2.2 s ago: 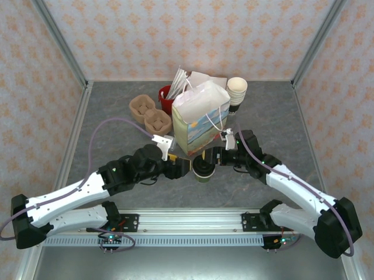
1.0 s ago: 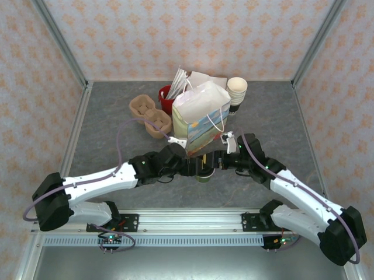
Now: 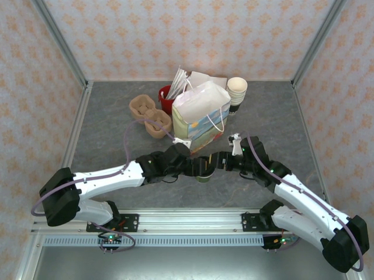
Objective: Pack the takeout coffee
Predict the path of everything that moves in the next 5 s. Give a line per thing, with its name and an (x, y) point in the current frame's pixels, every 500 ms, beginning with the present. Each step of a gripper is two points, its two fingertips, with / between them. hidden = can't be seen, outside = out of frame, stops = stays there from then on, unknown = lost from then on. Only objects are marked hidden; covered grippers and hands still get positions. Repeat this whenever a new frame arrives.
robot's left gripper: (190, 163)/(204, 164) (189, 160)/(202, 161) (192, 163)/(202, 163) (193, 164)/(202, 164) (193, 164)/(202, 164) (191, 159)/(203, 161) (152, 137)/(166, 135) (127, 129)/(136, 121) (139, 124)/(146, 119) (141, 122)/(147, 118) (144, 123)/(150, 118)
robot's right gripper: (210, 158)/(219, 158) (210, 164)/(219, 165) (210, 165)/(219, 166) (210, 166)/(218, 166) (210, 164)/(219, 165) (212, 161)/(221, 163) (217, 151)/(227, 152) (230, 142)/(241, 145) stops

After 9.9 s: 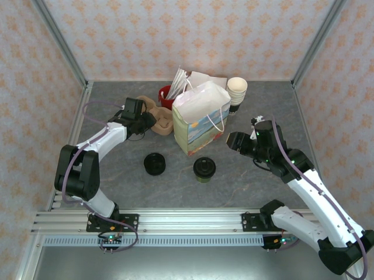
brown pulp cup carrier: (153, 114) (153, 114) (154, 114) (155, 113) (155, 113) (156, 113) (156, 113) (154, 107) (149, 104) (142, 86) (162, 84)
robot's left gripper: (148, 124)/(153, 120) (150, 123)/(154, 120) (152, 122)/(155, 119) (154, 119)/(157, 116) (155, 120)/(157, 117) (156, 119)/(157, 118) (157, 118)/(157, 118) (155, 109)/(155, 109) (150, 107)/(150, 107) (137, 92)/(137, 92) (154, 96)/(154, 96)
robot's right gripper: (230, 138)/(240, 142) (230, 139)/(240, 143) (229, 139)/(239, 143) (230, 140)/(240, 144) (229, 140)/(240, 144) (229, 140)/(239, 144) (228, 140)/(238, 144) (229, 140)/(239, 144) (229, 140)/(239, 144) (228, 126)/(238, 129) (206, 102)/(212, 102)

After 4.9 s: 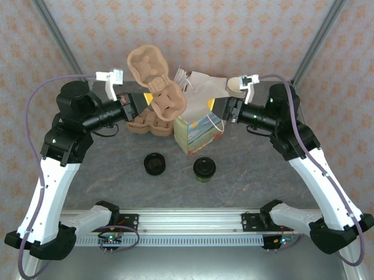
brown pulp cup carrier: (157, 83) (181, 90) (187, 92) (191, 93) (202, 97) (202, 106) (198, 116) (197, 117) (195, 117) (183, 113) (161, 106)
robot's left gripper: (151, 96)/(151, 96) (172, 103)/(172, 103) (176, 104)/(177, 104) (179, 103)/(179, 103) (176, 96)/(184, 104) (193, 104)/(200, 118) (195, 104)/(201, 120) (197, 108)/(202, 124) (198, 112)/(202, 122) (187, 104)/(193, 113) (161, 99)/(169, 107)
robot's right gripper: (208, 103)/(215, 103) (202, 108)/(207, 106) (204, 111)/(207, 109) (210, 113)/(210, 113) (219, 115)/(219, 115) (217, 121)/(217, 121) (213, 129)/(213, 129) (213, 129)/(213, 129) (212, 129)/(216, 129) (229, 119)/(238, 120) (214, 111)/(226, 118)

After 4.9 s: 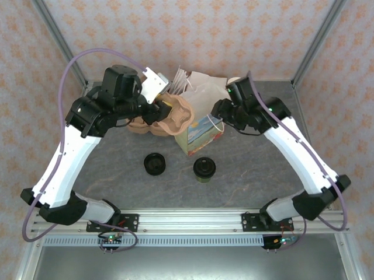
brown pulp cup carrier: (161, 106) (161, 107) (165, 107) (169, 107) (183, 110) (205, 118) (216, 127) (219, 134) (221, 136) (221, 135) (222, 139)
colourful paper bag: (200, 118) (200, 118) (204, 118) (215, 122) (232, 129) (236, 139) (233, 144) (233, 143) (230, 145) stops
robot's left gripper: (162, 97)/(170, 106) (161, 100)/(170, 108) (167, 100)/(175, 107) (171, 101)/(179, 108) (183, 103)/(190, 111) (209, 109)/(214, 118) (224, 122)/(226, 131) (226, 133)/(227, 141) (225, 135)/(226, 142) (222, 136)/(225, 142) (223, 138)/(225, 144)
robot's right gripper: (217, 112)/(228, 118) (210, 109)/(224, 118) (215, 111)/(221, 114) (233, 107)/(234, 107) (243, 109)/(243, 109) (249, 120)/(249, 120) (244, 125)/(244, 125) (242, 125)/(242, 125) (242, 127)/(242, 127) (238, 131)/(238, 131) (236, 130)/(236, 130)

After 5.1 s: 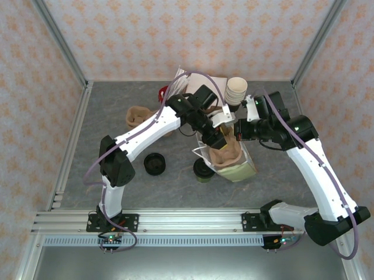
brown pulp cup carrier: (223, 140) (225, 142) (227, 142) (229, 142) (231, 142) (233, 143) (235, 144) (237, 146) (238, 147) stops
colourful paper bag: (227, 146) (230, 148) (231, 147) (233, 146) (234, 146) (235, 147) (237, 147) (238, 148) stops
robot's left gripper: (224, 140)/(226, 146) (224, 139)/(227, 146) (226, 137)/(229, 144) (229, 139)/(231, 148) (233, 140)/(235, 148) (237, 140)/(238, 149) (234, 146)/(236, 155) (236, 148)/(238, 157) (237, 147)/(238, 157) (231, 145)/(233, 155) (234, 150)/(235, 160)
robot's right gripper: (235, 129)/(235, 129) (235, 131)/(235, 131) (245, 124)/(245, 124) (245, 124)/(245, 124) (252, 125)/(252, 125) (258, 126)/(258, 126) (257, 127)/(257, 127) (258, 129)/(258, 129) (261, 130)/(261, 130) (255, 128)/(255, 128) (260, 131)/(260, 131)

